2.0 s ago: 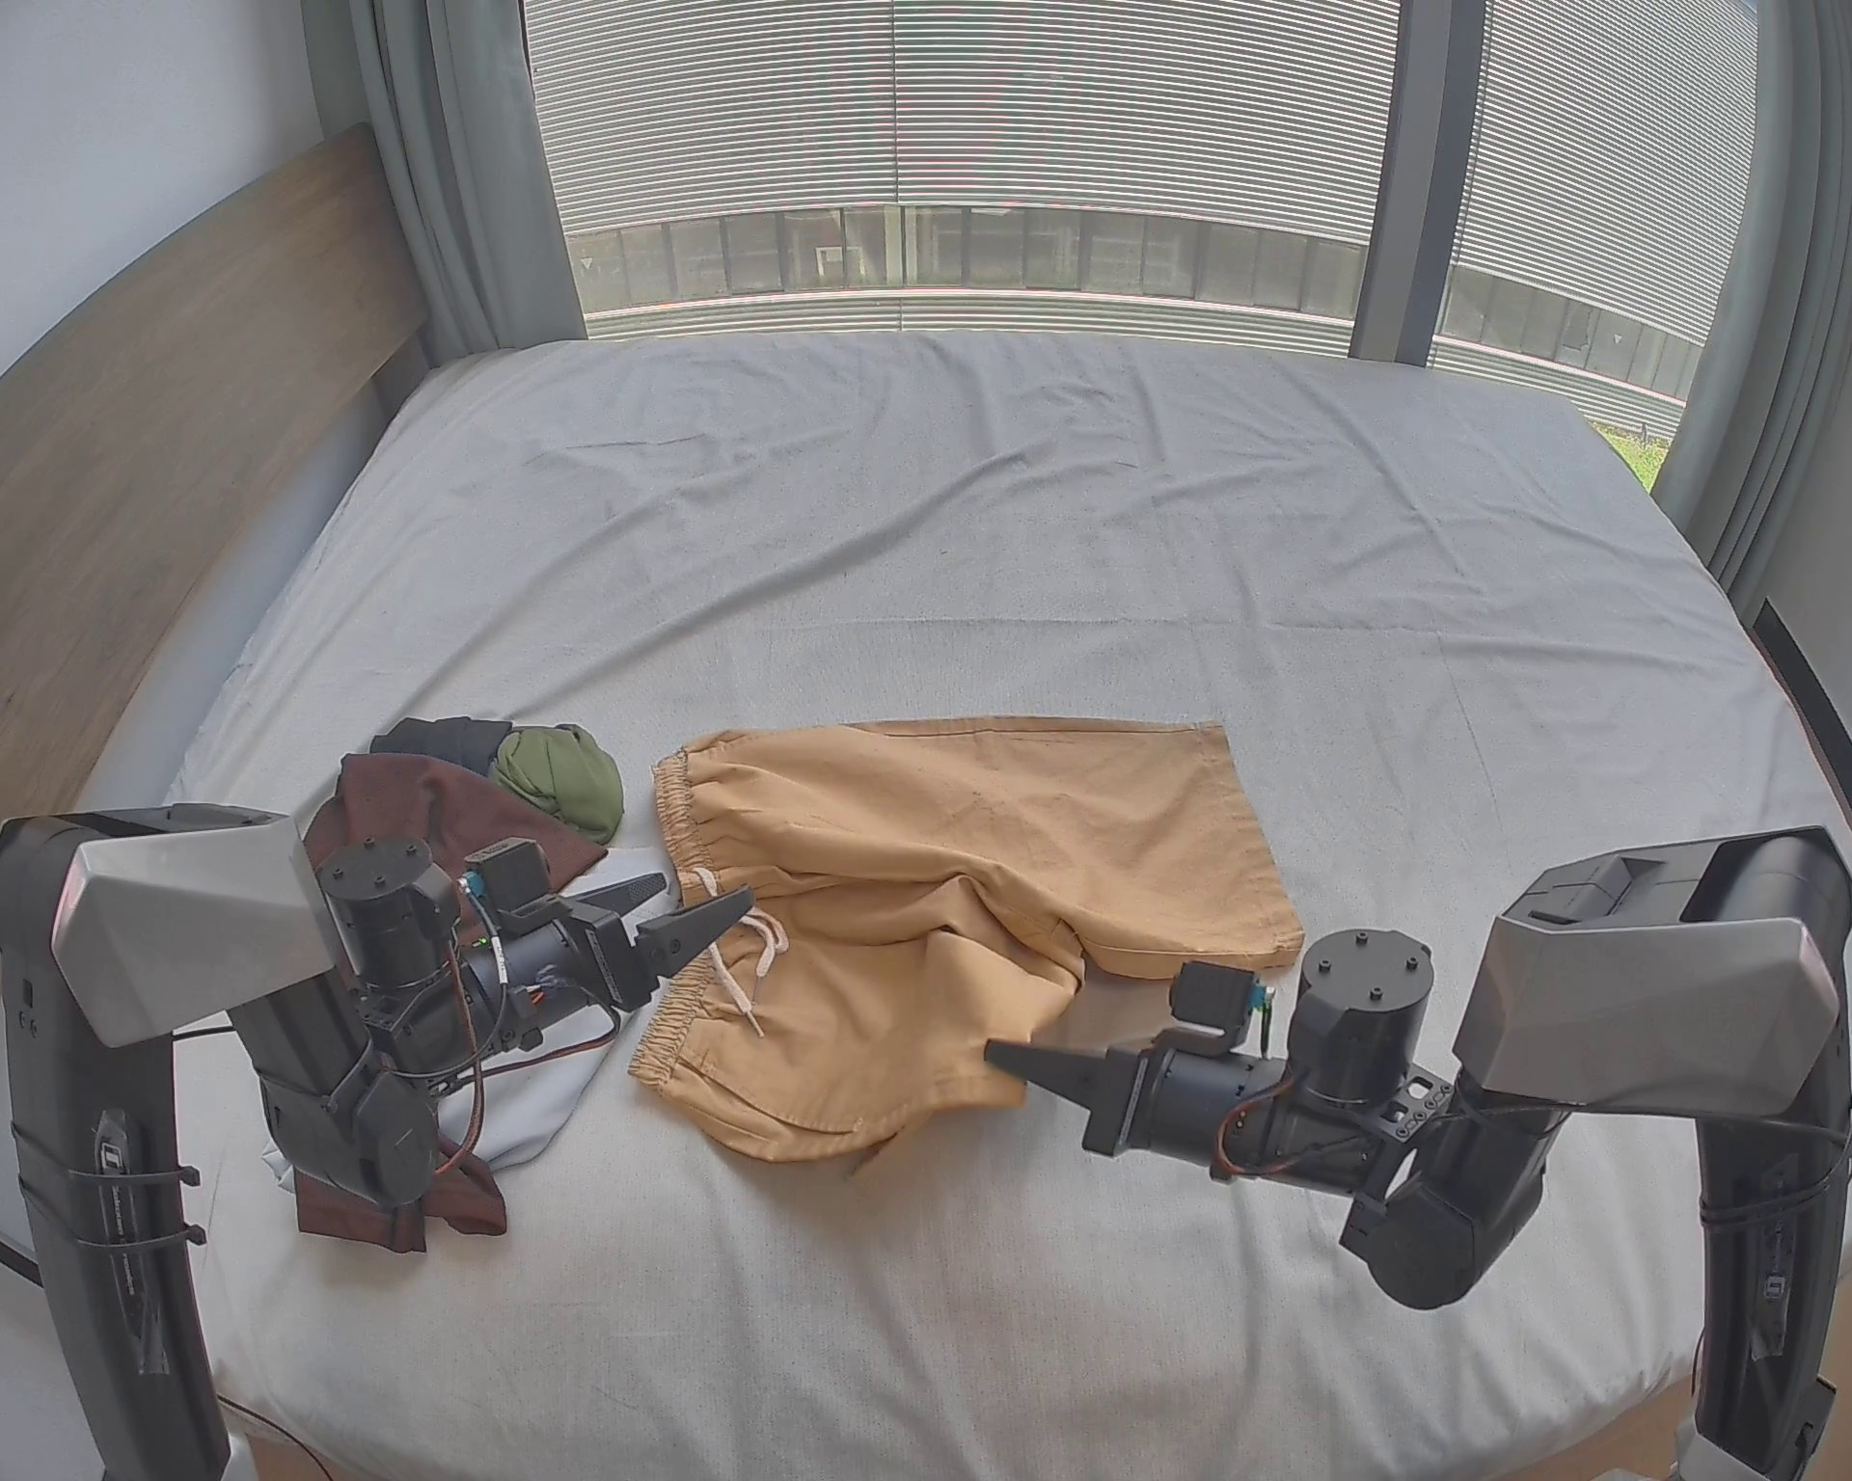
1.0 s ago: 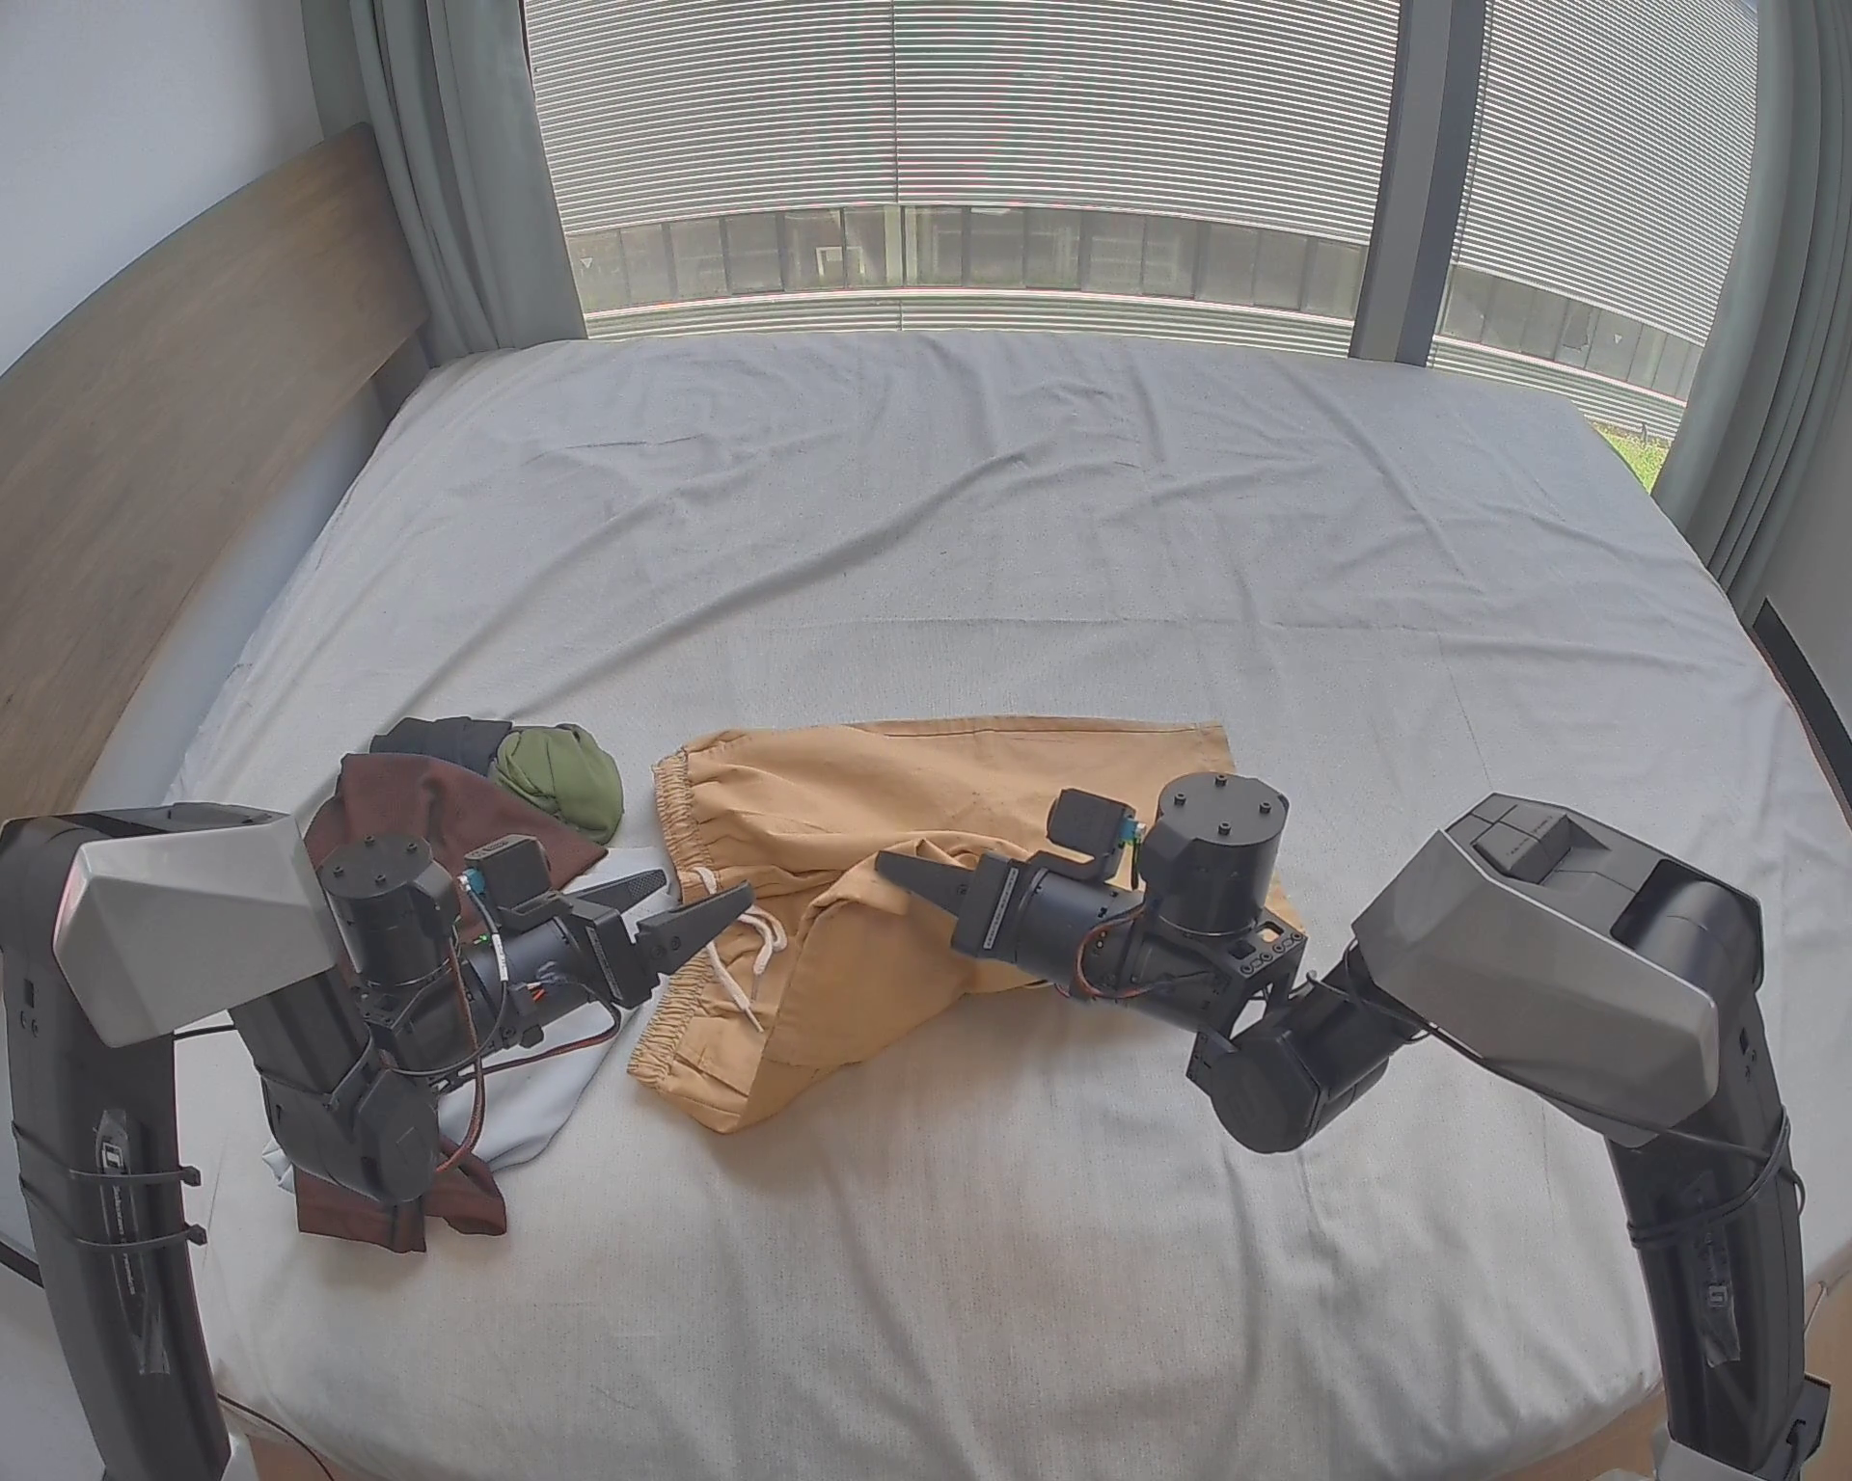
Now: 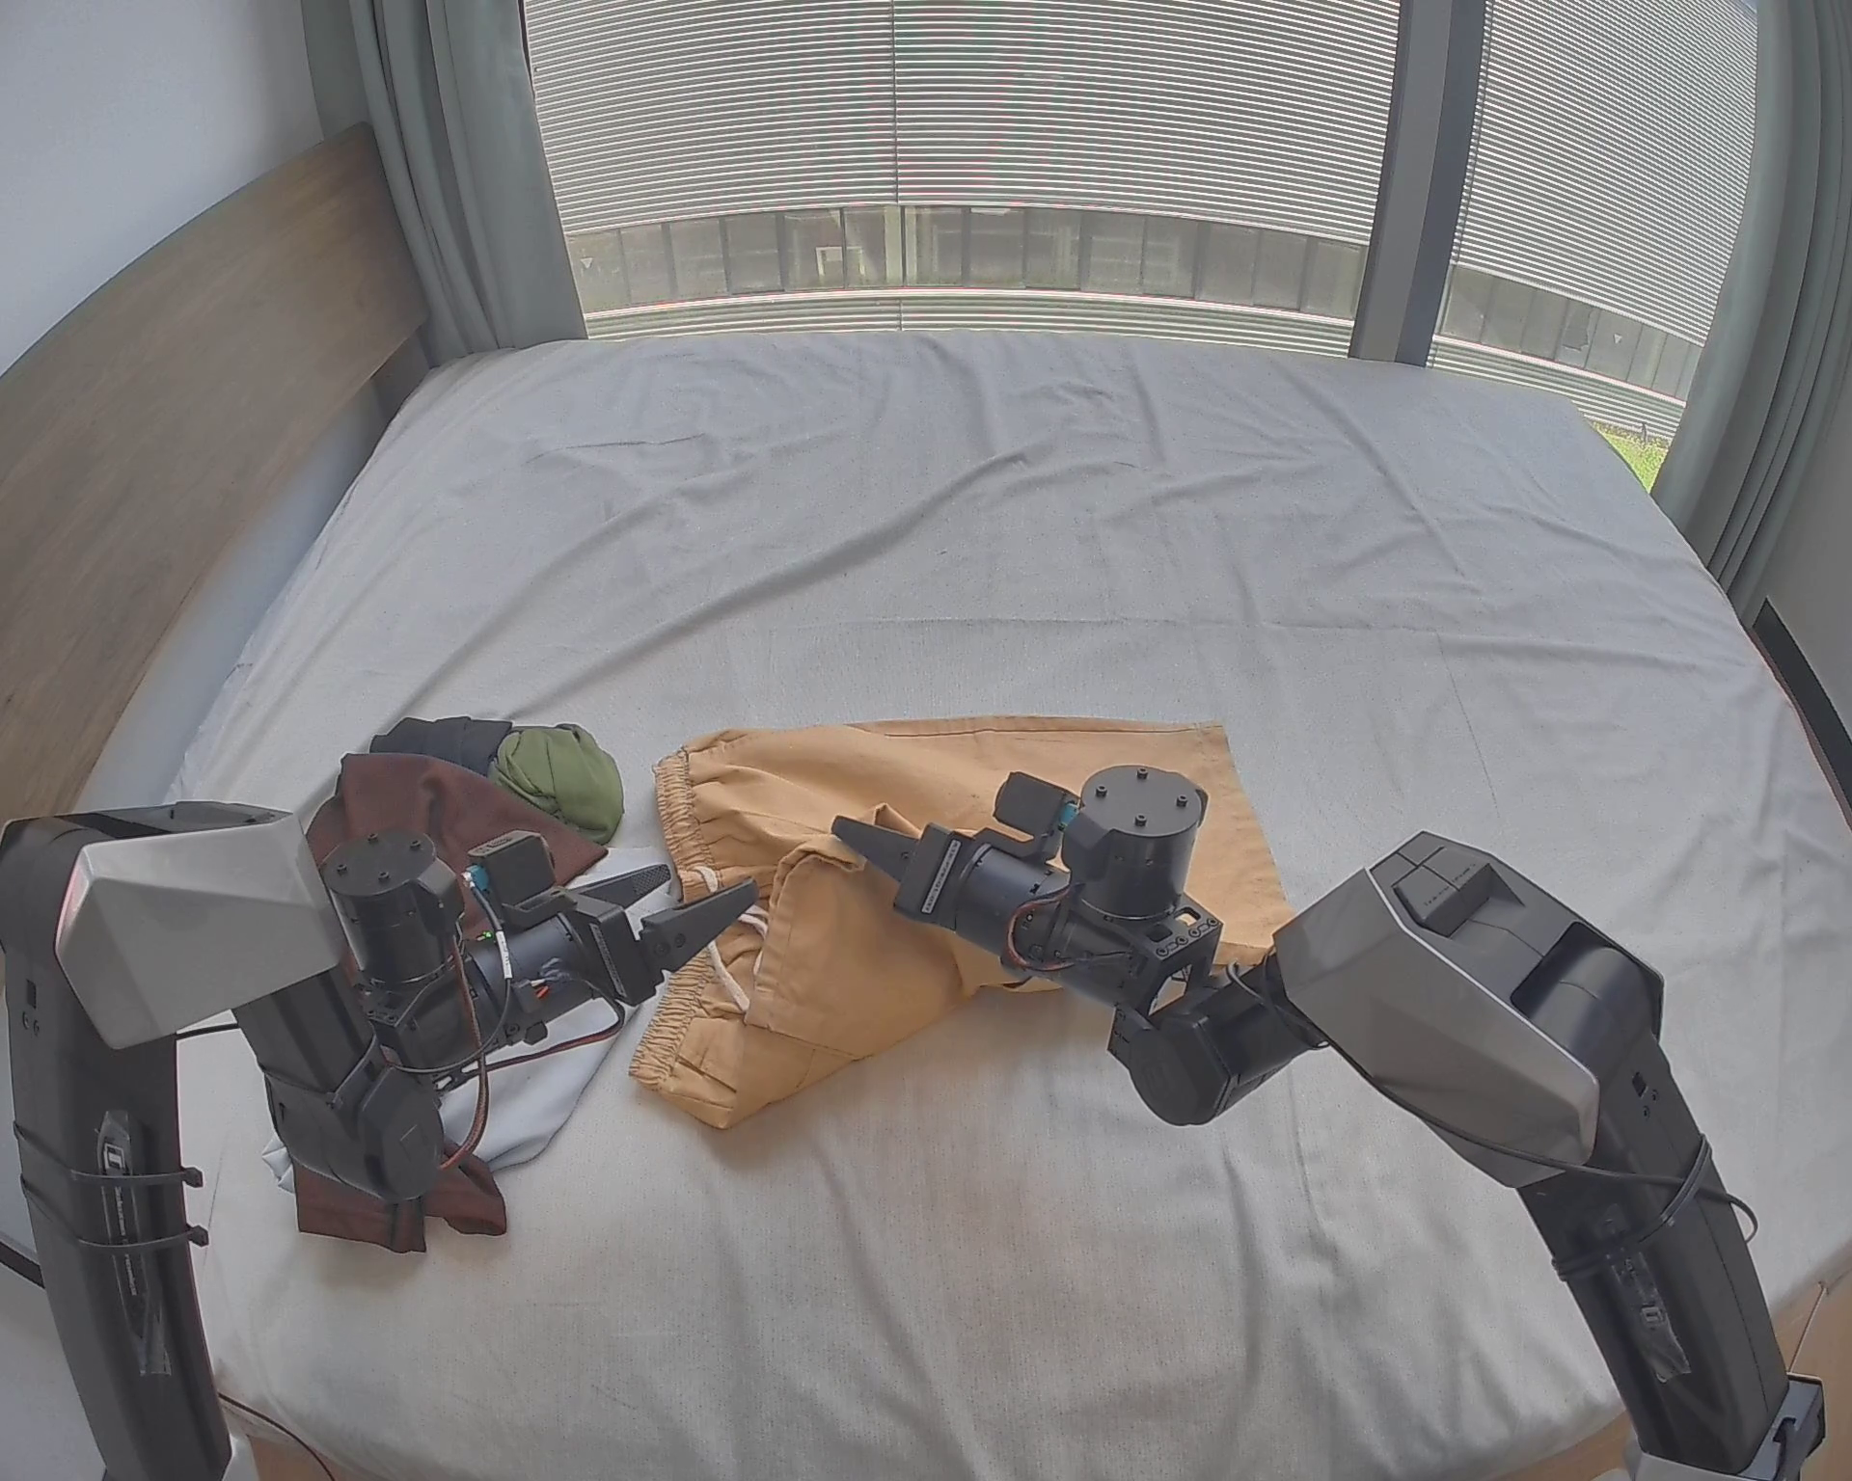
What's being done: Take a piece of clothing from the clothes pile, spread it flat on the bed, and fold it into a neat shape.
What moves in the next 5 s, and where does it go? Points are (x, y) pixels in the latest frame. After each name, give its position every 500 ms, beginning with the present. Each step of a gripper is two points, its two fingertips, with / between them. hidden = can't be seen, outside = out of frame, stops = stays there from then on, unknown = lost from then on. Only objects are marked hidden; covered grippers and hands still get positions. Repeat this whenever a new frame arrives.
robot's right gripper: (843, 814)/(861, 820) (785, 845)/(869, 868) (788, 862)/(874, 885) (799, 870)/(899, 884) (816, 990)/(926, 941) (824, 1049)/(917, 958) (779, 1080)/(867, 981) (788, 1076)/(874, 982) (797, 1051)/(889, 963) (824, 1020)/(922, 942) (865, 974)/(871, 970)

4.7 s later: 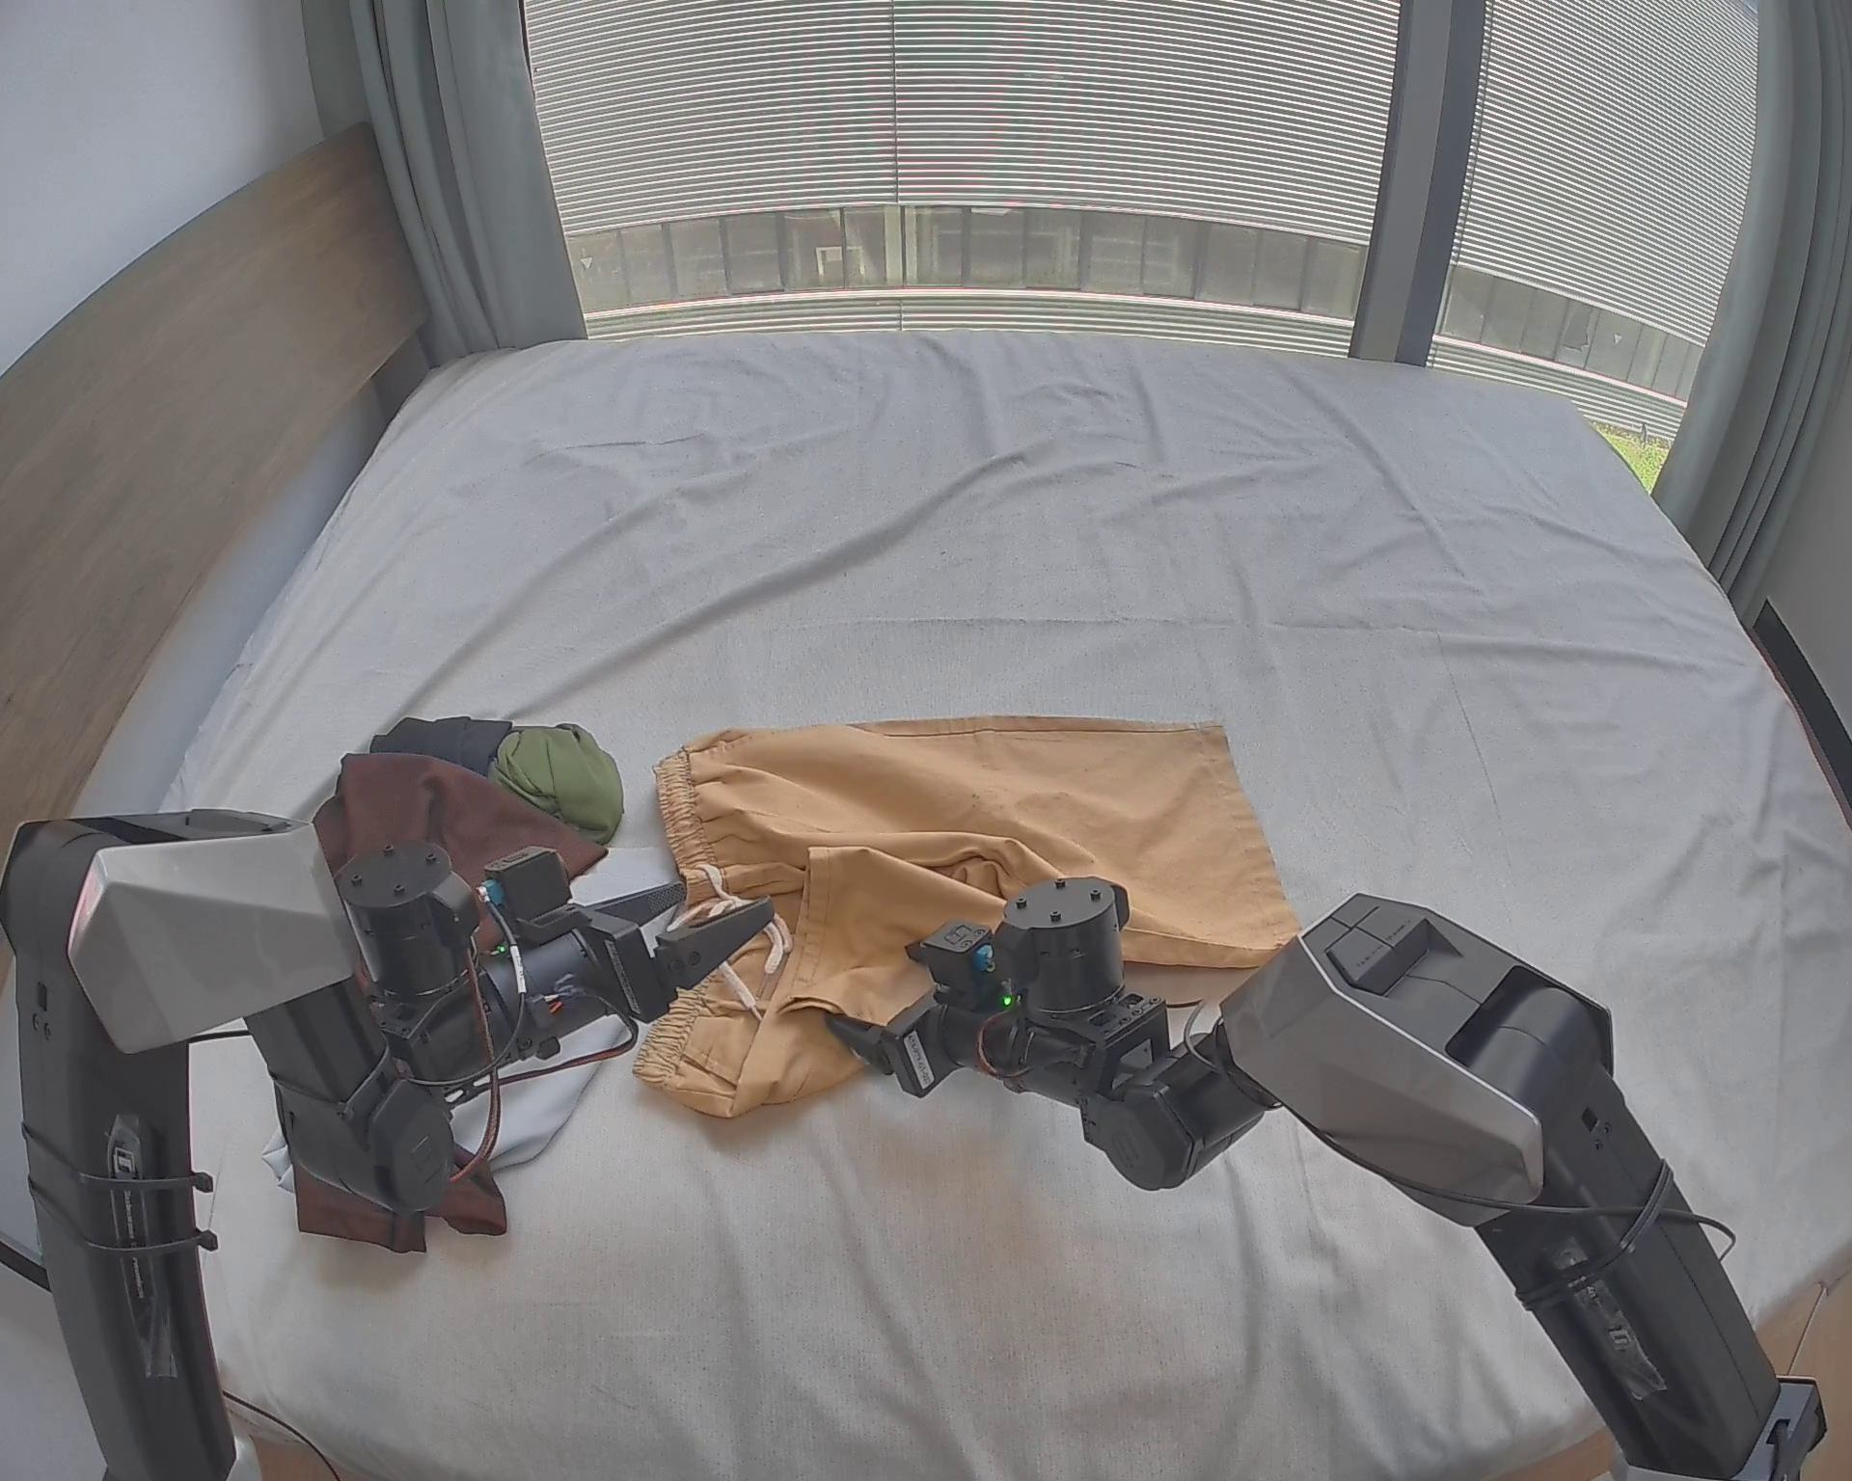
tan drawstring shorts: (935, 876) (936, 873) (937, 871) (940, 875) (954, 882) (961, 887) (959, 909) (958, 931) (963, 939) stops
robot's right gripper: (833, 1005)/(915, 942) (868, 966)/(873, 962) (940, 910)/(946, 907) (1056, 846)/(1063, 842) (1161, 807)/(1167, 803) (1219, 785)/(1225, 781) (1198, 861)/(1204, 857) (1147, 978)/(1152, 973) (1084, 1091)/(1138, 1044) (1101, 1117)/(1205, 1033) (1200, 1017)/(1297, 1006)

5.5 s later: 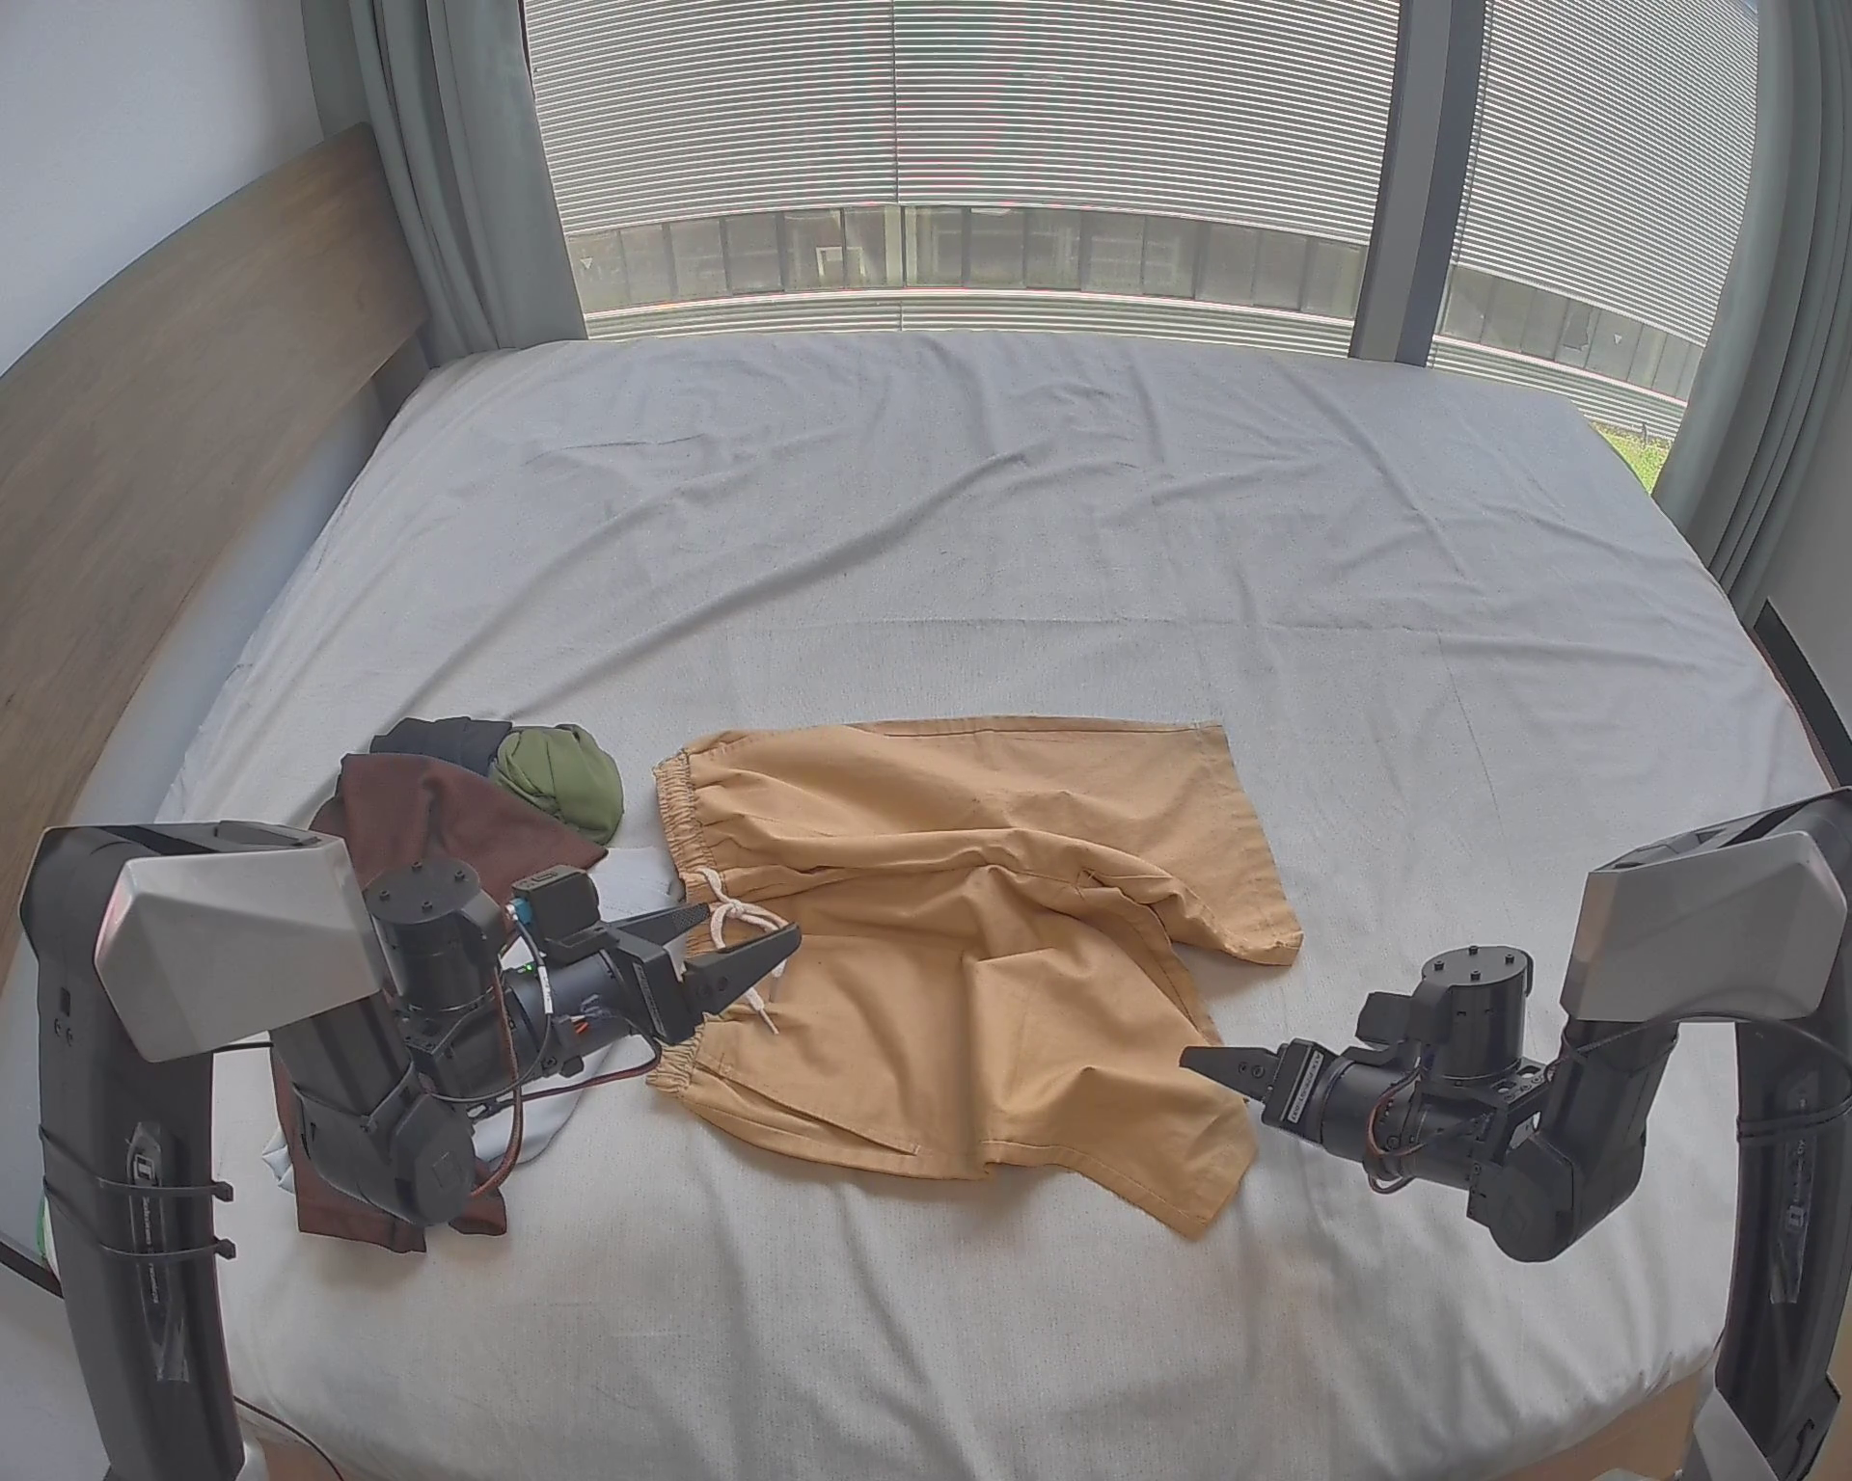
robot's right gripper: (1189, 1046)/(1270, 1084) (1183, 1037)/(1253, 1096) (1182, 1010)/(1250, 1081) (1212, 1038)/(1224, 1051) (1225, 1036)/(1228, 1039) (1175, 1056)/(1226, 1099) (1142, 1065)/(1224, 1126) (1183, 1018)/(1259, 1086) (1190, 1039)/(1250, 1091) (1223, 1057)/(1228, 1061) (1278, 1019)/(1283, 1023)

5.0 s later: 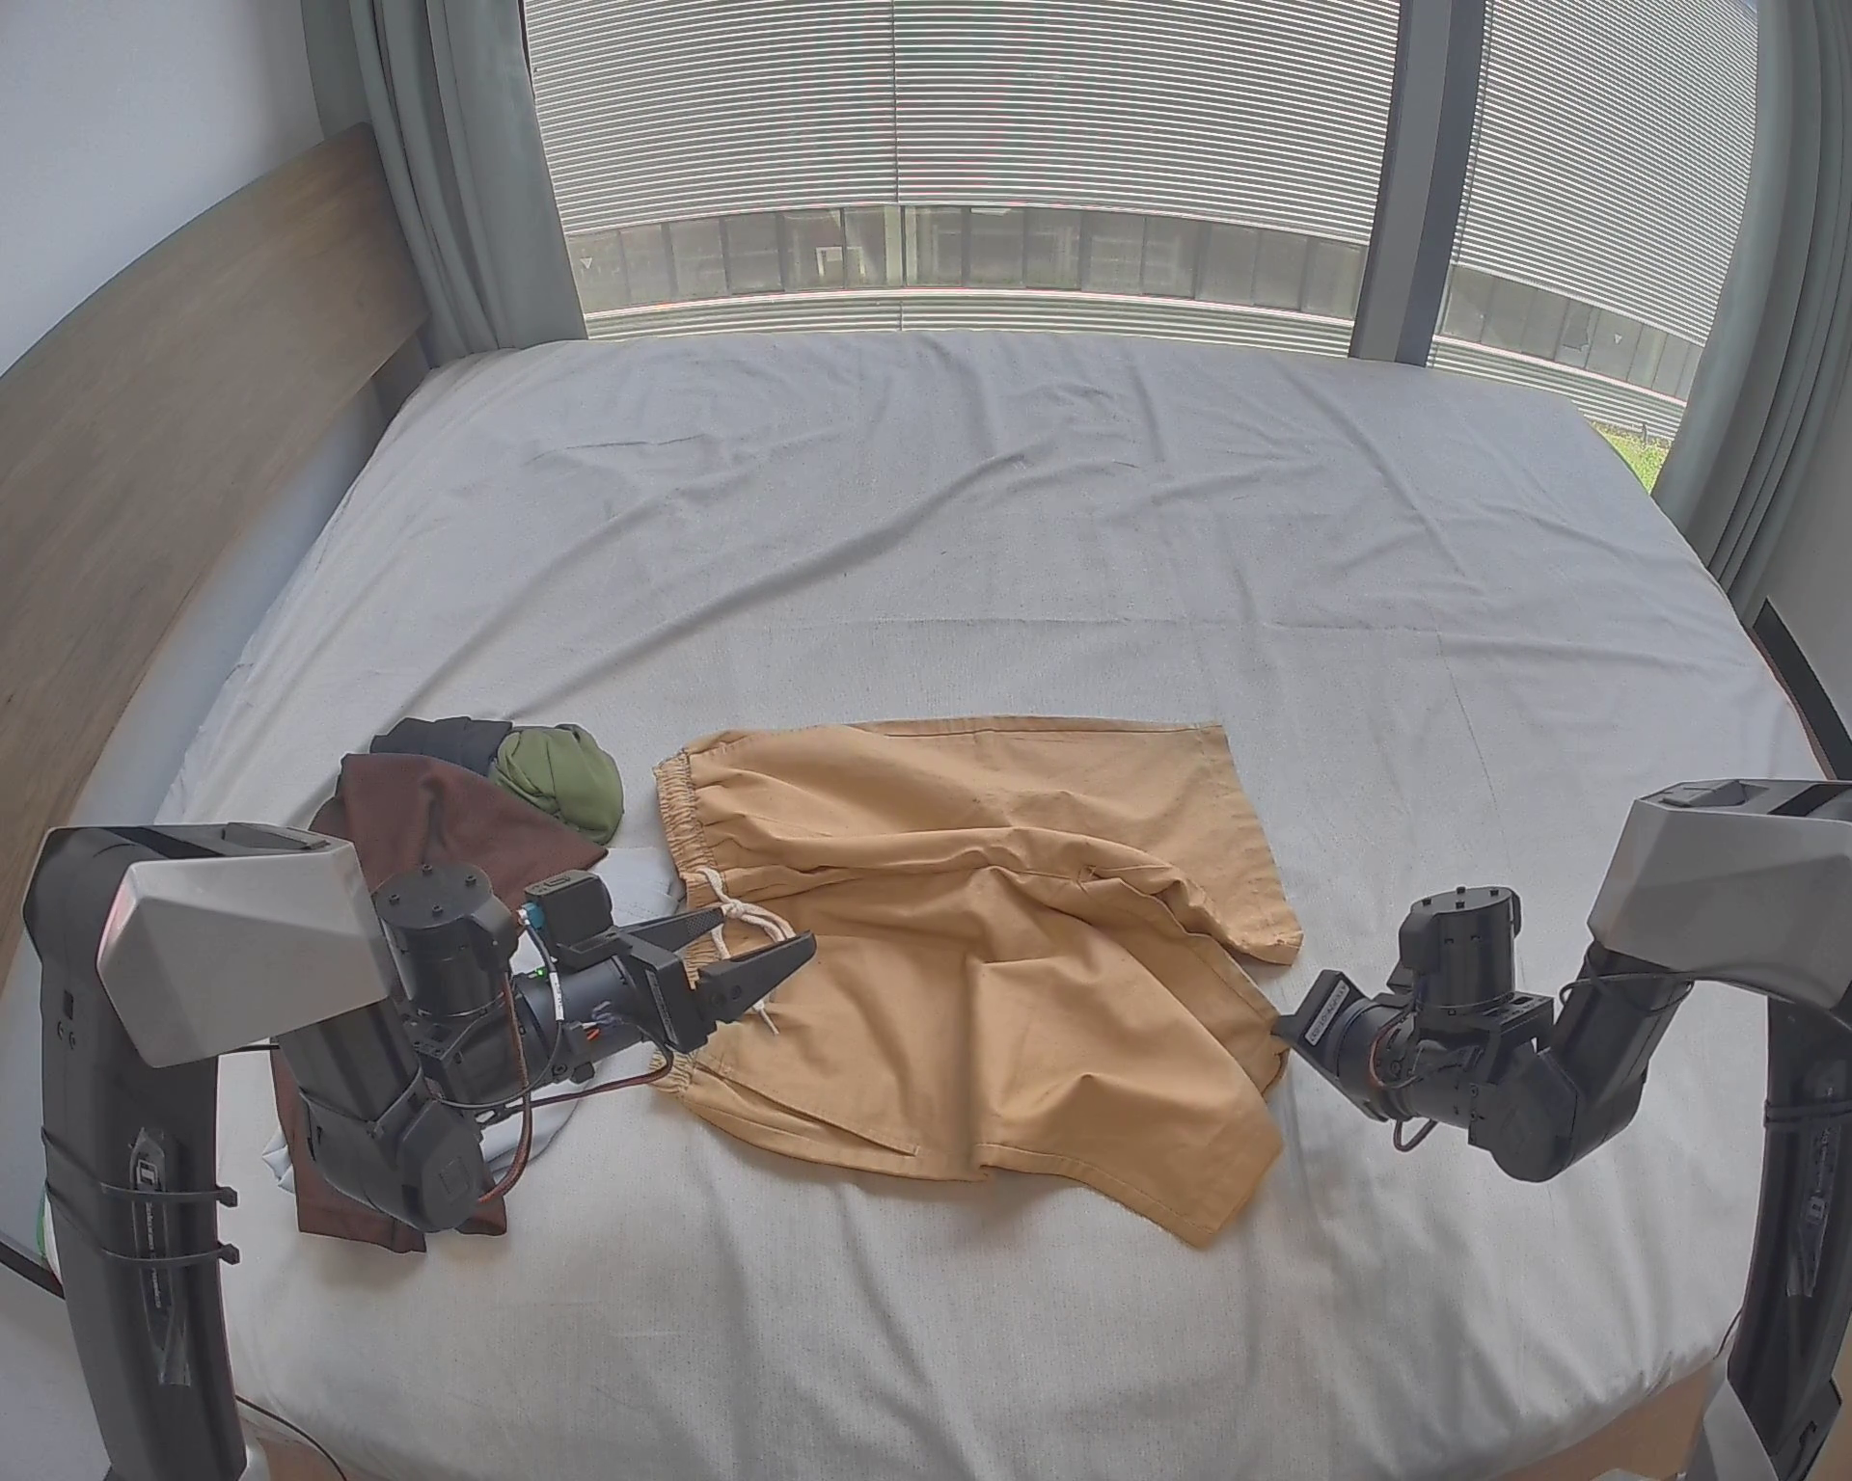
robot's left gripper: (719, 911)/(806, 939) (721, 912)/(809, 943) (720, 920)/(808, 950) (661, 944)/(747, 967) (619, 1014)/(701, 1023) (641, 1049)/(727, 1039) (653, 1060)/(741, 1050) (690, 1056)/(696, 1055) (663, 1020)/(669, 1019) stops
robot's right gripper: (1278, 1019)/(1283, 1023) (1313, 940)/(1317, 944) (1311, 893)/(1319, 899) (1271, 838)/(1357, 888) (1249, 849)/(1335, 891) (1250, 855)/(1336, 897) (1246, 865)/(1333, 906) (1248, 903)/(1335, 942) (1236, 1066)/(1331, 1096) (1191, 1143)/(1287, 1172) (1176, 1167)/(1273, 1201)

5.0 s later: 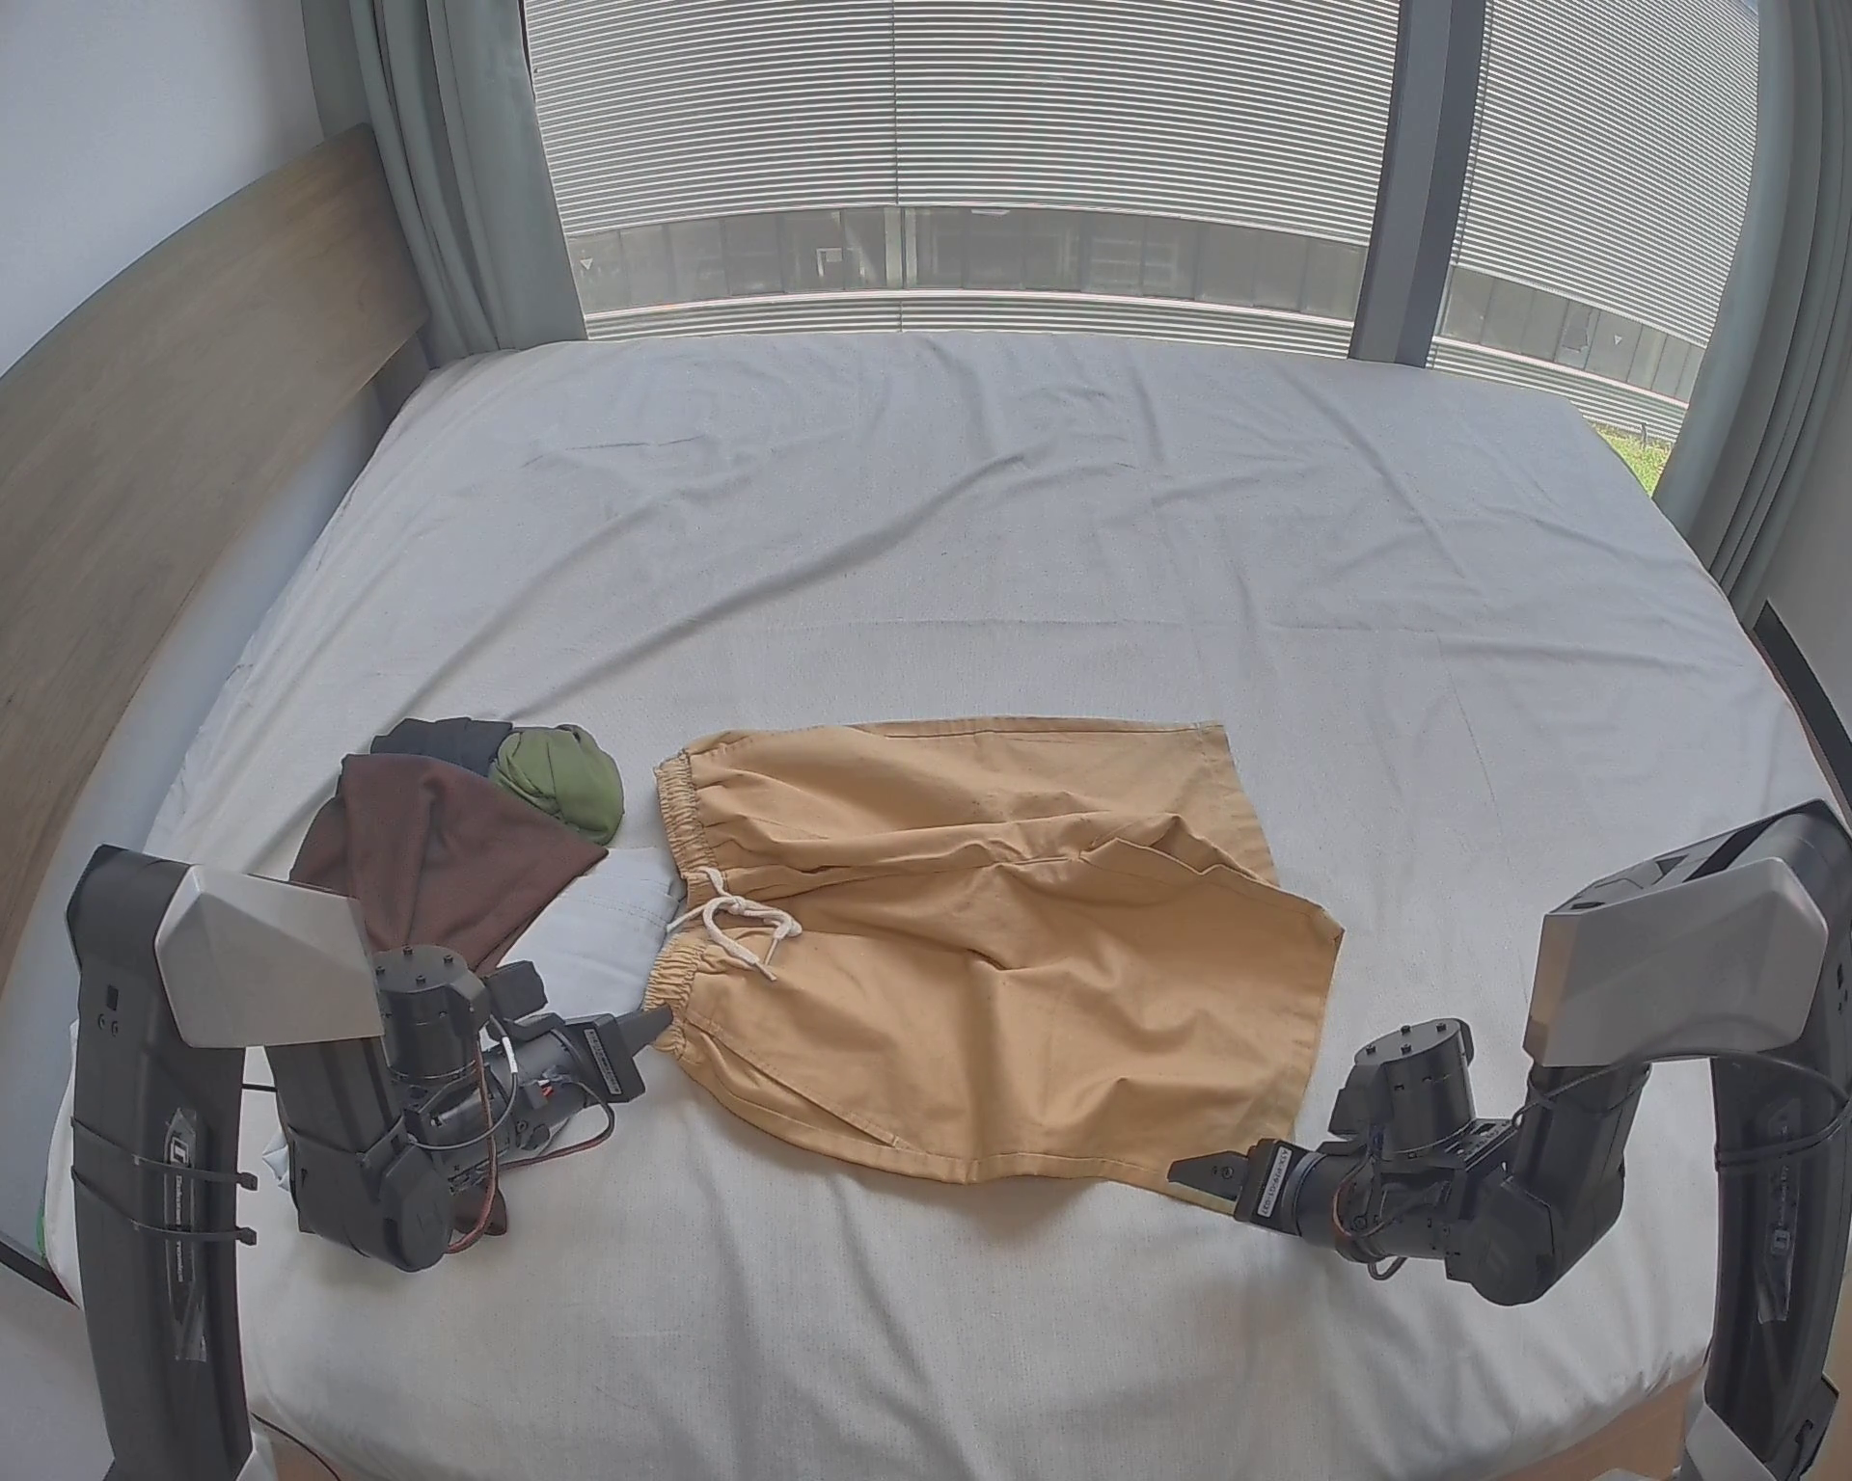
tan drawstring shorts: (990, 952) (990, 952) (990, 969) (987, 1001) (990, 1030) (992, 1045) (992, 1056) (986, 1029) (977, 996) (972, 969) (973, 946)
robot's left gripper: (659, 1009)/(665, 1009) (659, 1010)/(665, 1009) (635, 1030)/(640, 1029) (608, 1100)/(614, 1099) (603, 1157)/(609, 1157) (608, 1199)/(614, 1200) (603, 1224)/(609, 1225) (591, 1150)/(596, 1151) (587, 1095)/(592, 1095) (594, 1018)/(600, 1017) (594, 979)/(599, 978)
robot's right gripper: (1176, 1167)/(1273, 1201) (1225, 1173)/(1231, 1175) (1265, 1189)/(1271, 1191) (1305, 1223)/(1311, 1225) (1325, 1264)/(1331, 1265) (1336, 1284)/(1342, 1285) (1331, 1285)/(1337, 1285) (1335, 1219)/(1341, 1220) (1337, 1100)/(1342, 1102) (1331, 1020)/(1336, 1022) (1326, 940)/(1332, 943)

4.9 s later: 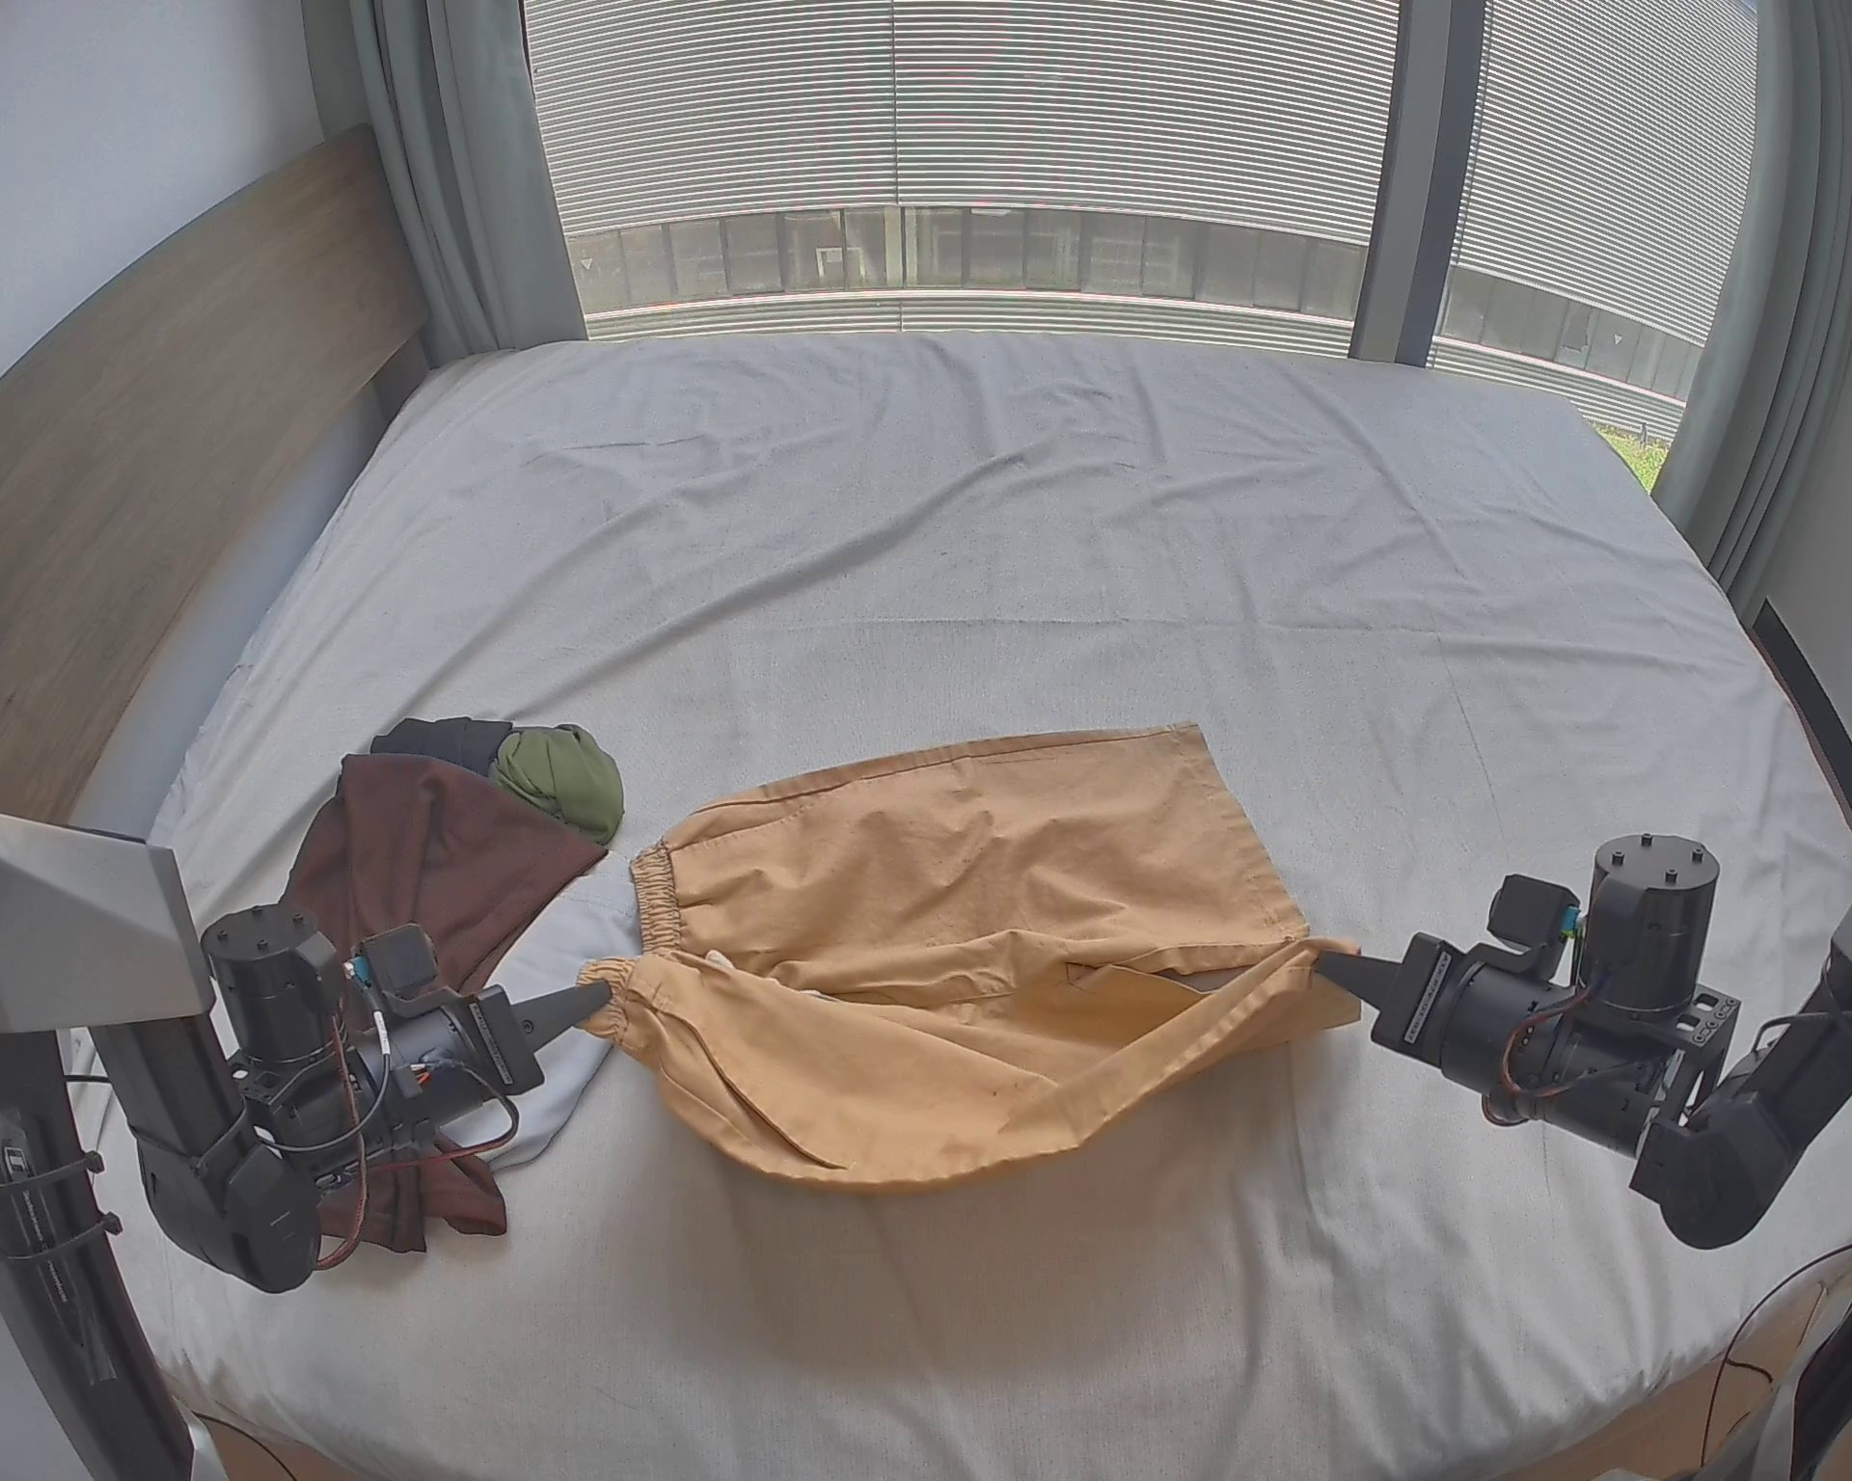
tan drawstring shorts: (972, 952) (978, 920) (982, 903) (984, 891) (983, 886) (982, 881) (981, 877) (981, 869) (981, 875) (969, 888) (969, 888)
robot's left gripper: (597, 989)/(602, 987) (587, 940)/(592, 939) (589, 933)/(593, 931) (581, 911)/(585, 908) (582, 908)/(586, 905) (583, 897)/(588, 894) (590, 896)/(595, 893) (593, 871)/(598, 867) (598, 866)/(606, 860) (543, 841)/(614, 782) (566, 870)/(637, 815)
robot's right gripper: (1325, 953)/(1330, 956) (1335, 871)/(1339, 874) (1332, 820)/(1337, 823) (1321, 768)/(1325, 771) (1308, 728)/(1312, 732) (1273, 680)/(1278, 684) (1254, 671)/(1258, 675) (1259, 658)/(1263, 661) (1258, 657)/(1263, 660) (1225, 572)/(1296, 623) (1213, 726)/(1293, 776)

